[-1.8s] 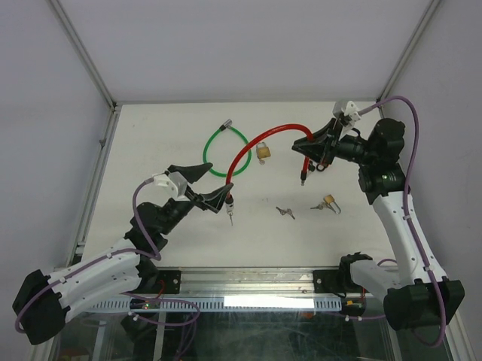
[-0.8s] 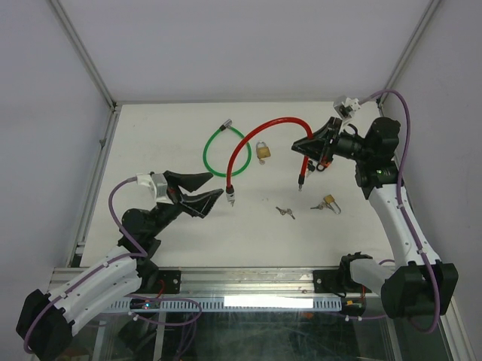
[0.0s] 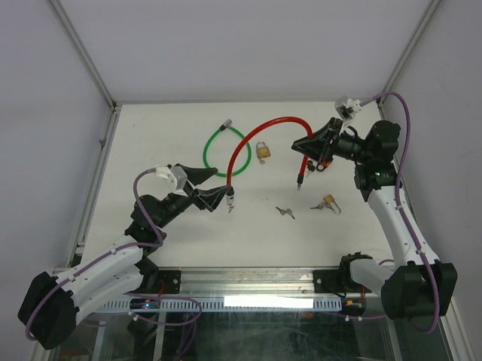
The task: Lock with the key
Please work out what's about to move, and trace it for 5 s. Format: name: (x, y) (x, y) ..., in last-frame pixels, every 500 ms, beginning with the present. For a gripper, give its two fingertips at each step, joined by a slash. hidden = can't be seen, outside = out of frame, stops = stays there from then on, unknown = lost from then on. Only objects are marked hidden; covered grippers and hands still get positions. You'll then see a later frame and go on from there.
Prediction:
red cable lock with keys: (267, 152) (264, 153) (262, 155) (260, 156) (258, 157) (255, 159) (257, 159) (258, 160) (260, 161) stops
robot's left gripper: (217, 169)/(230, 184) (217, 170)/(229, 187) (222, 172)/(232, 185) (231, 176)/(236, 185) (231, 175)/(232, 177) (222, 168)/(223, 169) (216, 170)/(218, 171) (213, 171)/(215, 172) (212, 169)/(213, 171) (213, 165)/(215, 166) (212, 166)/(214, 167)
robot's right gripper: (293, 144)/(294, 143) (292, 148)/(292, 147) (291, 149)/(292, 147) (291, 149)/(292, 147) (287, 153)/(288, 151) (272, 169)/(272, 166) (278, 171)/(280, 151) (290, 171)/(289, 141) (286, 139)/(277, 129) (286, 141)/(278, 127) (280, 130)/(274, 123)

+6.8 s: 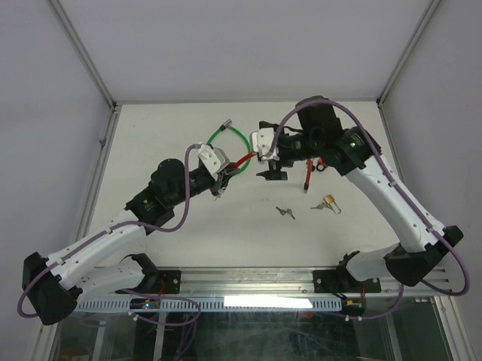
red cable lock with keys: (267, 164) (267, 165) (267, 165) (269, 156) (271, 146) (268, 146) (265, 151) (264, 156) (265, 161) (260, 169) (252, 177)
robot's left gripper: (238, 166)/(239, 168) (237, 167)/(238, 169) (237, 164)/(239, 166) (186, 143)/(213, 163) (204, 158)/(216, 172) (221, 139)/(221, 136) (234, 118)/(233, 109) (237, 108)/(236, 104) (245, 107)/(246, 106) (259, 108)/(261, 109) (268, 116)/(270, 119)
robot's right gripper: (257, 173)/(253, 144) (251, 162)/(250, 156) (251, 157)/(250, 155) (266, 131)/(266, 128) (276, 113)/(277, 110) (267, 118)/(268, 116) (264, 122)/(264, 120) (264, 130)/(265, 128) (268, 139)/(269, 136) (261, 148)/(264, 136) (258, 150)/(259, 145)

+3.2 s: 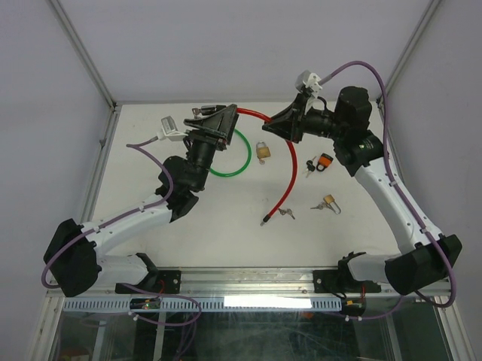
red cable lock with keys: (264, 153) (264, 158) (265, 163) (258, 172) (254, 177) (261, 177) (269, 177) (276, 163) (286, 136) (293, 112) (297, 96)
robot's left gripper: (235, 113)/(234, 105) (238, 107)/(238, 105) (249, 108)/(251, 107) (263, 112)/(266, 113) (270, 118)/(273, 120) (274, 119)/(276, 122) (237, 141)/(244, 153) (229, 188)/(232, 189) (231, 201)/(231, 193) (250, 188)/(247, 173) (266, 181)/(259, 161)
robot's right gripper: (264, 125)/(264, 123) (265, 133)/(265, 131) (267, 146)/(270, 138) (260, 148)/(263, 137) (258, 149)/(259, 145) (262, 146)/(262, 144) (283, 145)/(284, 143) (292, 135)/(293, 133) (297, 98)/(298, 97) (301, 76)/(303, 75) (305, 63)/(306, 62)

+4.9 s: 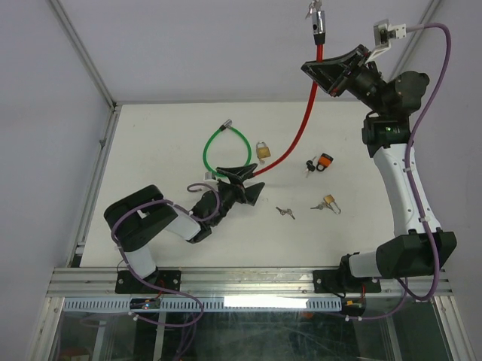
red cable lock with keys: (297, 96) (297, 96) (297, 96) (295, 104) (290, 115) (284, 133) (276, 154) (277, 164) (276, 171) (276, 178) (276, 184)
robot's left gripper: (263, 183)/(256, 164) (266, 176)/(260, 160) (264, 168)/(261, 159) (256, 165)/(253, 156) (255, 158)/(254, 156) (241, 151)/(242, 149) (240, 154)/(243, 154) (249, 165)/(251, 167) (255, 166)/(257, 169) (257, 173)/(259, 176) (255, 182)/(257, 184)
robot's right gripper: (305, 63)/(306, 62) (306, 63)/(307, 62) (304, 68)/(305, 68) (305, 72)/(305, 71) (302, 86)/(303, 85) (301, 119)/(302, 117) (293, 141)/(295, 139) (287, 151)/(288, 149) (281, 158)/(282, 156) (279, 165)/(280, 163) (280, 169)/(281, 166)

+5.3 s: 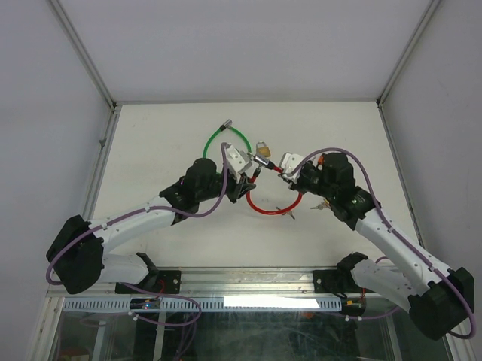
robot's left gripper: (254, 183)/(256, 185) (253, 190)/(254, 192) (254, 196)/(255, 199) (253, 194)/(254, 197) (255, 192)/(257, 194) stops

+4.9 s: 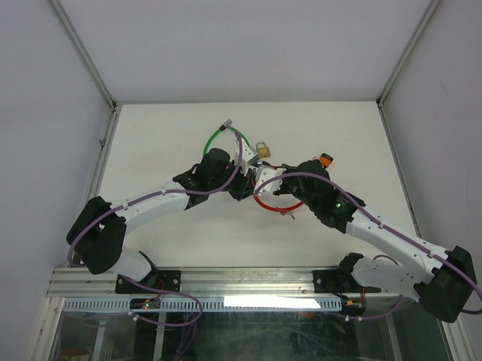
red cable lock with keys: (279, 187) (279, 187) (279, 188) (278, 191) (275, 193) (275, 197) (276, 202) (279, 201) (282, 197) (278, 189) (274, 181)
robot's left gripper: (256, 189)/(258, 191) (256, 190)/(257, 191) (255, 190)/(257, 192) (254, 190)/(256, 192) (249, 194)/(251, 196) (249, 197)/(251, 199) (252, 206)/(254, 208) (255, 210)/(257, 212) (256, 199)/(257, 202) (251, 171)/(252, 174) (252, 167)/(253, 169)
robot's right gripper: (281, 168)/(282, 165) (279, 171)/(280, 168) (279, 174)/(280, 171) (281, 175)/(281, 173) (281, 180)/(282, 177) (280, 187)/(281, 184) (281, 186)/(282, 184) (287, 187)/(287, 184) (289, 181)/(290, 178) (283, 163)/(284, 161) (277, 170)/(278, 168)

